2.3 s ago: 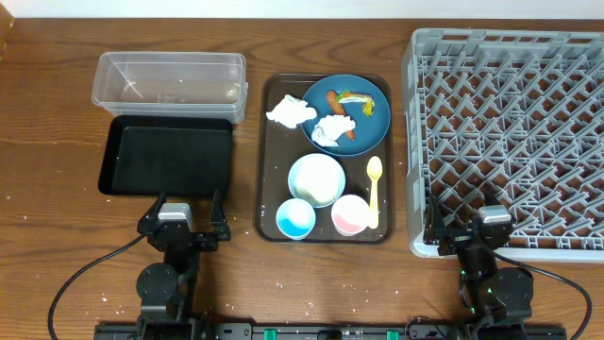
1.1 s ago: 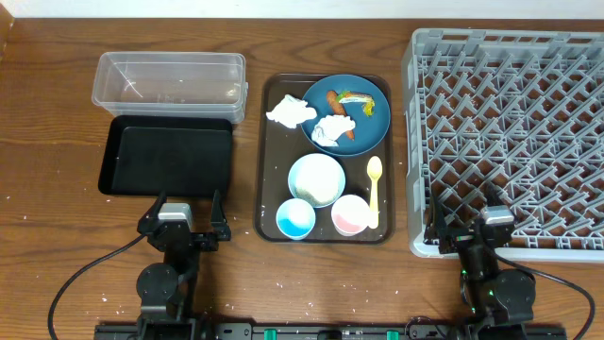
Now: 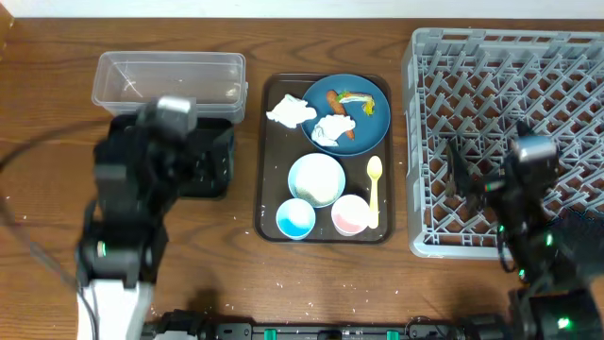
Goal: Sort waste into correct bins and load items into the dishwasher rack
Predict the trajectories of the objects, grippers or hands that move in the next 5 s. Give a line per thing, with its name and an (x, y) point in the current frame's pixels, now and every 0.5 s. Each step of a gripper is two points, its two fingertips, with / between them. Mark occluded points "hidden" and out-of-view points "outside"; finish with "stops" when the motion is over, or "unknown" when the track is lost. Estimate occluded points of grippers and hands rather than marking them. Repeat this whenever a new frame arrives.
crumpled white napkin: (332, 129) (332, 129) (332, 129) (332, 130) (332, 130) (317, 127) (259, 112) (202, 98) (167, 90) stops
crumpled white napkin: (291, 111) (291, 111) hidden hidden hidden hidden hidden hidden (289, 98) (288, 99) (286, 103)
robot's left gripper: (179, 121)/(233, 130) (251, 104)/(297, 126) (319, 84)/(357, 110) (317, 108)/(350, 121) (322, 122)/(335, 128) (310, 113)/(311, 113) (178, 39)/(180, 39) (179, 72)/(204, 67) (271, 73)/(297, 79) (282, 81)/(300, 86) (288, 94)/(290, 94)
robot's right gripper: (447, 138)/(512, 121) (435, 116)/(495, 99) (430, 121)/(488, 102) (428, 136)/(485, 118) stops

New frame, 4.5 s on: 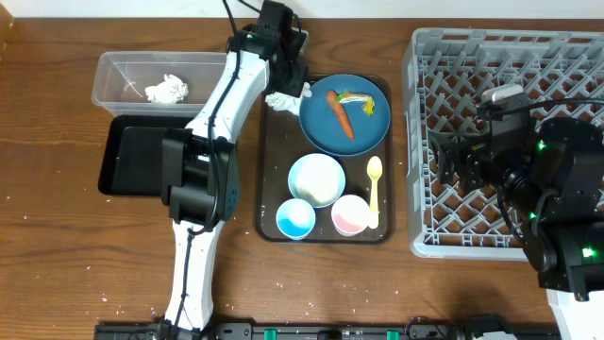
crumpled white napkin: (288, 99) (286, 103) (238, 55) (203, 51) (192, 88) hidden (211, 97) stops
robot's left gripper: (282, 81)/(300, 86) (288, 94)/(290, 94) (272, 57)/(273, 58) (173, 47)/(174, 47) (183, 56)/(217, 54) (314, 67)/(345, 80) (329, 87)/(359, 88) (350, 98)/(373, 118) (353, 97)/(365, 111) (356, 107)/(357, 108) (253, 33)/(254, 33)

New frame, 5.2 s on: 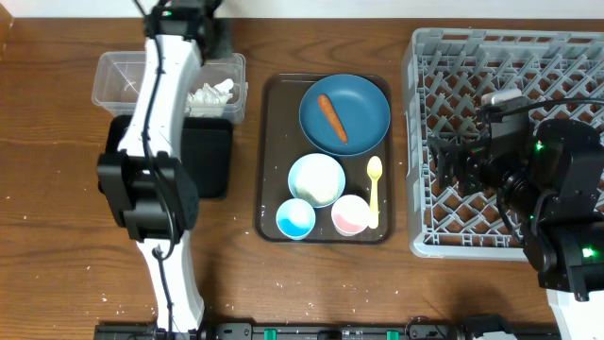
orange carrot: (332, 118) (332, 118) (332, 118) (327, 118) (322, 119) (248, 121) (182, 147) (170, 164) stops
robot's left gripper: (202, 50)/(207, 50) (192, 67)/(226, 63) (292, 97)/(322, 95) (317, 123)/(343, 120) (324, 124)/(331, 123) (231, 103)/(240, 102) (168, 167)/(174, 164) (168, 172)/(181, 165) (195, 135)/(219, 128) (256, 156)/(278, 159) (247, 199)/(266, 197)
robot's right gripper: (428, 139)/(483, 123) (428, 137)/(484, 121) (429, 137)/(484, 121) (428, 139)/(483, 123) (428, 141)/(483, 125) (428, 141)/(483, 125) (428, 141)/(483, 125) (425, 137)/(480, 119) (421, 130)/(476, 112) (398, 123)/(446, 110) (393, 123)/(440, 111)

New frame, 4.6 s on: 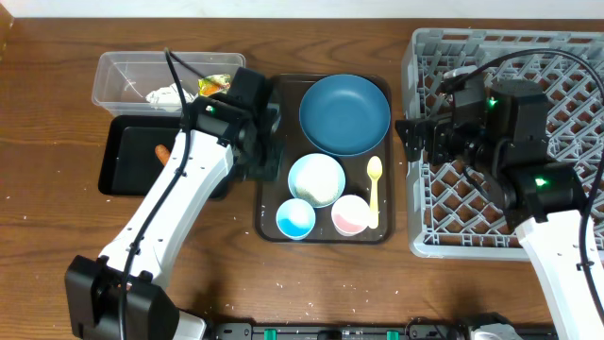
light blue cup: (295, 218) (295, 218) (295, 218) (288, 204) (287, 175) (291, 139) (310, 135) (310, 129) (314, 122) (378, 92) (459, 115)
robot's left gripper: (254, 173)/(274, 174) (251, 203)/(270, 202) (270, 219)/(288, 219) (279, 216)/(280, 216) (244, 147)/(245, 147) (267, 133)/(267, 132) (289, 133)/(289, 133) (289, 129)/(289, 129) (288, 128)/(290, 127) (286, 123)/(288, 122) (261, 138)/(267, 134)
robot's right gripper: (396, 123)/(443, 111) (391, 123)/(438, 110) (387, 124)/(434, 110) (386, 124)/(432, 110) (375, 110)/(418, 87) (345, 120)/(362, 75) (330, 134)/(333, 93) (314, 143)/(313, 114) (315, 139)/(314, 115) (395, 82)/(403, 74) (460, 110)/(484, 117)

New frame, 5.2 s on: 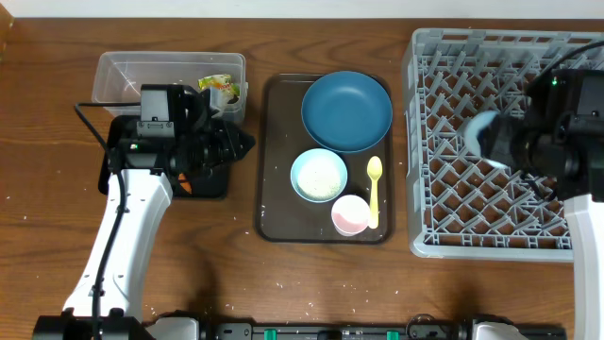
light blue cup: (489, 138) (512, 179) (506, 192) (495, 196) stops
pink cup: (350, 215) (350, 215) (350, 215) (350, 215) (350, 215) (352, 216) (357, 216) (330, 162) (310, 115) (310, 103) (311, 97)
robot's left gripper: (245, 145)/(252, 141) (238, 151)/(246, 147) (238, 150)/(246, 147) (267, 159)/(277, 158) (328, 193)/(343, 202) (338, 205)/(344, 207) (340, 207)/(341, 207) (307, 155)/(308, 155) (283, 110)/(283, 110) (283, 95)/(283, 95) (286, 96)/(286, 96)
robot's right gripper: (485, 137)/(513, 145) (508, 175)/(537, 185) (494, 180)/(528, 193) (498, 125)/(546, 144) (467, 113)/(514, 124) (467, 113)/(514, 125) (466, 114)/(515, 125) (431, 93)/(467, 98) (348, 100)/(353, 79) (328, 111)/(329, 86) (316, 113)/(313, 91)

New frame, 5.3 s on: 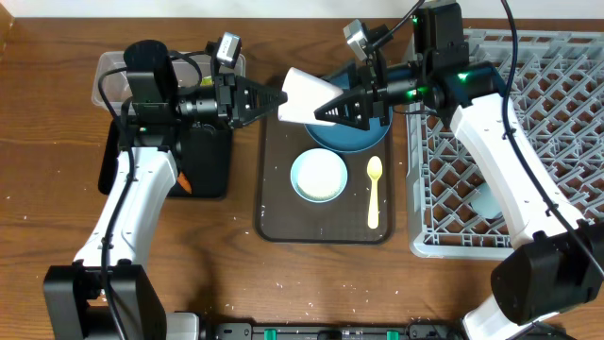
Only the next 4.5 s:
pink cup: (311, 97) (391, 103) (456, 149) (465, 177) (458, 188) (452, 199) (450, 205) stops
robot's left gripper: (285, 96)/(286, 94) (285, 95)/(286, 95) (269, 106)/(273, 103) (223, 132)/(231, 128) (214, 137)/(223, 134) (214, 138)/(223, 134) (214, 138)/(223, 134) (254, 142)/(269, 144) (288, 153)/(303, 158) (332, 182)/(347, 193)
robot's right gripper: (316, 112)/(314, 92) (386, 99)/(402, 96) (458, 157)/(490, 160) (453, 200)/(485, 203) (454, 197)/(485, 200) (440, 203)/(478, 207) (433, 199)/(484, 205) (436, 93)/(490, 97) (411, 97)/(456, 98) (426, 94)/(474, 99)

